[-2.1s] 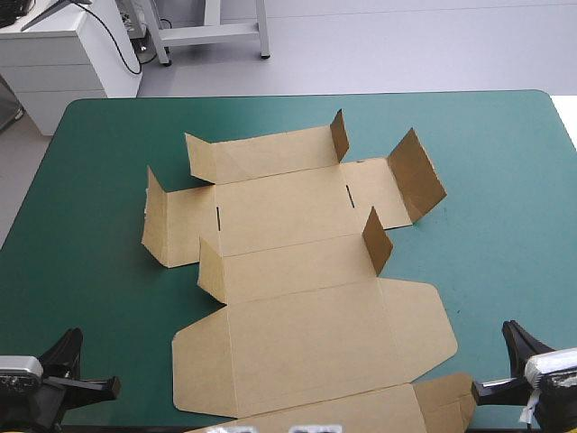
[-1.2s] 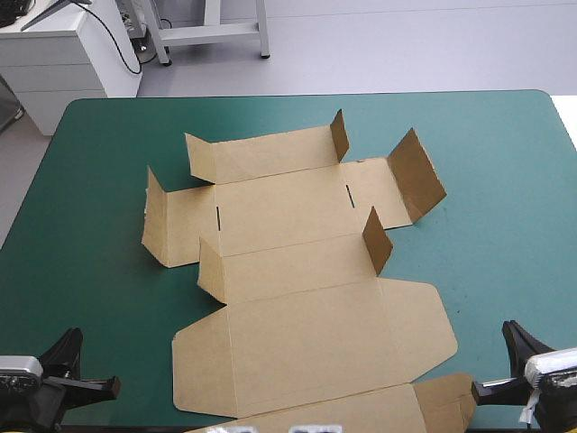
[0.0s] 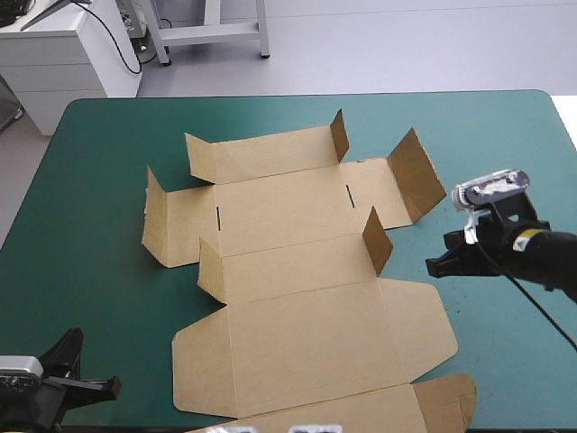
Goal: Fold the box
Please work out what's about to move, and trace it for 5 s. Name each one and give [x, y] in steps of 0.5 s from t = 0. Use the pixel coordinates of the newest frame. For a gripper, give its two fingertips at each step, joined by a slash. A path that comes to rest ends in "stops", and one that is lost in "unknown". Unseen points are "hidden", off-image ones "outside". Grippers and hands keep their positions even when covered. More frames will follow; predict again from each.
brown cardboard box: [305, 285] [305, 285] [305, 285] [309, 276] [313, 267] [315, 262] [315, 271] [314, 280] stops
left gripper: [73, 329]/[79, 329] [73, 329]/[79, 329] [73, 329]/[79, 329] [73, 329]/[80, 329] [74, 329]/[80, 329] [74, 329]/[80, 329] [74, 329]/[80, 329] [74, 328]/[80, 328] [74, 328]/[81, 328] [75, 328]/[81, 328] [76, 299]/[83, 299]
right gripper: [445, 240]/[448, 235] [414, 221]/[428, 216] [372, 231]/[396, 234] [370, 214]/[386, 215] [367, 197]/[377, 196] [360, 187]/[364, 183] [338, 196]/[340, 192] [315, 205]/[317, 200] [320, 197]/[323, 189] [343, 179]/[349, 166] [381, 191]/[390, 177]

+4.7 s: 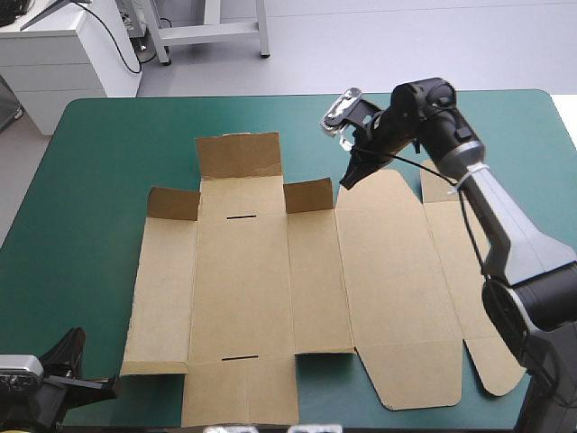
brown cardboard box: [316, 283] [316, 283] [316, 283] [316, 283] [316, 283] [316, 283] [316, 283] [319, 283] [321, 281] [321, 275] [319, 267]
left gripper: [75, 328]/[81, 328] [77, 282]/[84, 282] [99, 281]/[105, 282] [127, 283]/[129, 289] [140, 282]/[128, 293] [149, 283]/[122, 299] [168, 278]/[143, 294] [181, 281]/[161, 289] [179, 279]/[171, 283] [189, 246]/[186, 247] [211, 191]/[208, 190]
right gripper: [359, 164]/[367, 152] [394, 206]/[404, 193] [415, 255]/[421, 242] [424, 283]/[427, 274] [428, 292]/[429, 284] stops

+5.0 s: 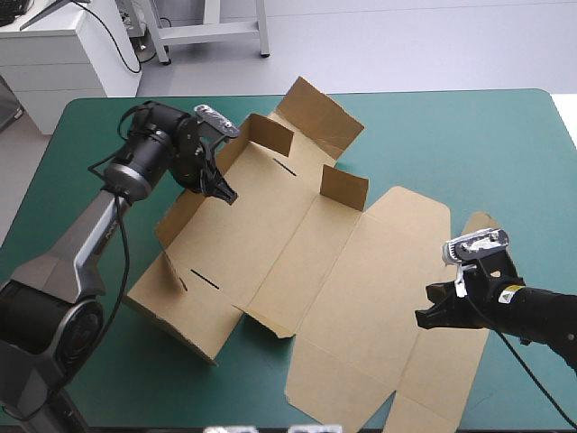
brown cardboard box: [319, 267] [321, 274] [323, 280] [324, 285] [323, 286] [322, 287] [320, 289] [316, 290] stops
left gripper: [212, 189]/[208, 188] [246, 188]/[244, 185] [281, 188]/[279, 183] [307, 187]/[307, 182] [306, 189]/[306, 183] stops
right gripper: [428, 294]/[429, 287] [438, 292]/[440, 285] [448, 291]/[450, 284] [454, 278]/[457, 271] [449, 226]/[452, 220] [445, 174]/[448, 169] [438, 161]/[442, 156] [430, 199]/[433, 194] [424, 234]/[428, 228] [409, 238]/[419, 229] [392, 238]/[410, 225]

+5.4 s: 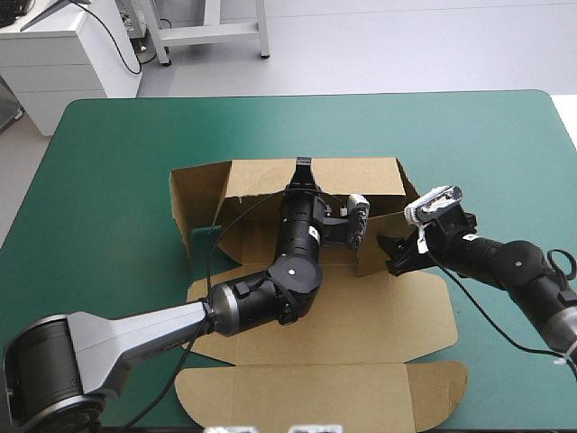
brown cardboard box: [315, 290] [319, 287] [323, 284] [327, 281] [333, 275] [335, 273] [335, 272] [329, 263] [324, 261] [327, 283] [335, 300]
left gripper: [304, 191]/[304, 186] [306, 197]/[307, 183] [308, 203]/[311, 179] [310, 209]/[315, 176] [309, 260]/[315, 229] [227, 213]/[233, 201] [128, 163]/[132, 168] [96, 185]/[99, 189] stops
right gripper: [379, 238]/[403, 222] [382, 226]/[404, 211] [385, 213]/[404, 200] [389, 200]/[405, 189] [389, 188]/[398, 183] [389, 183]/[395, 180] [388, 181]/[395, 179] [393, 171]/[399, 169] [407, 167]/[413, 166] [416, 195]/[422, 194] [409, 209]/[415, 208]

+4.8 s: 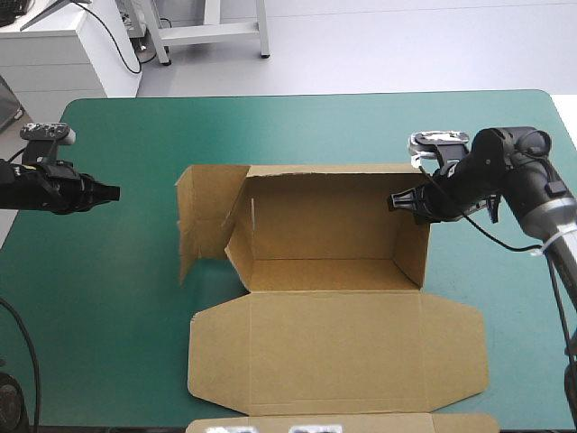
brown cardboard box: [331, 300] [340, 300] [339, 295] [342, 291] [342, 291] [343, 289] [347, 271] [342, 241] [334, 226] [326, 226] [364, 219]
left gripper: [99, 187]/[102, 190] [100, 188]/[103, 192] [101, 187]/[104, 190] [101, 187]/[104, 190] [101, 187]/[104, 190] [101, 188]/[104, 191] [102, 187]/[105, 191] [103, 180]/[106, 183] [119, 180]/[121, 184] [187, 173]/[188, 178] [228, 169]/[228, 173]
right gripper: [417, 220]/[424, 219] [399, 197]/[405, 195] [398, 194]/[405, 193] [392, 180]/[423, 179] [400, 207]/[439, 205] [388, 211]/[420, 209] [408, 195]/[416, 193] [422, 161]/[430, 159] [437, 148]/[445, 146] [421, 147]/[429, 145] [431, 138]/[439, 137]

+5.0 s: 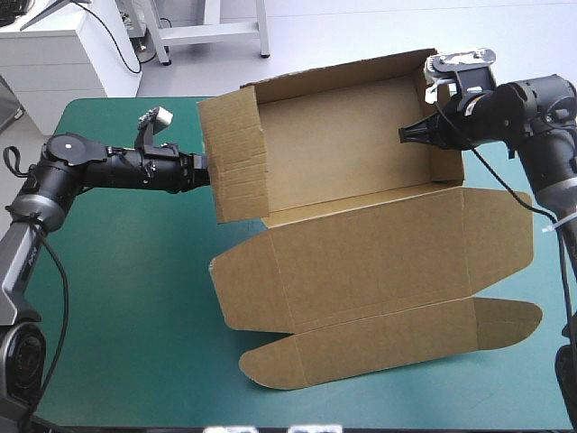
brown cardboard box: [365, 218] [375, 217] [378, 218] [377, 226] [388, 222] [400, 222] [394, 215] [384, 206] [368, 215] [343, 253] [320, 290]
left gripper: [229, 169]/[229, 173] [241, 166]/[241, 171] [246, 161]/[246, 167] [254, 152]/[254, 159] [283, 149]/[283, 155] [292, 154]/[276, 155] [285, 153]/[265, 154] [275, 150]/[254, 152] [266, 157]/[247, 160] [258, 182]/[243, 182] [251, 210]/[239, 208]
right gripper: [431, 138]/[439, 136] [434, 136]/[443, 134] [435, 136]/[444, 135] [432, 143]/[440, 142] [433, 134]/[441, 132] [431, 126]/[439, 124] [430, 124]/[438, 121] [429, 123]/[437, 121] [424, 140]/[432, 138] [413, 184]/[421, 184] [402, 226]/[410, 226]

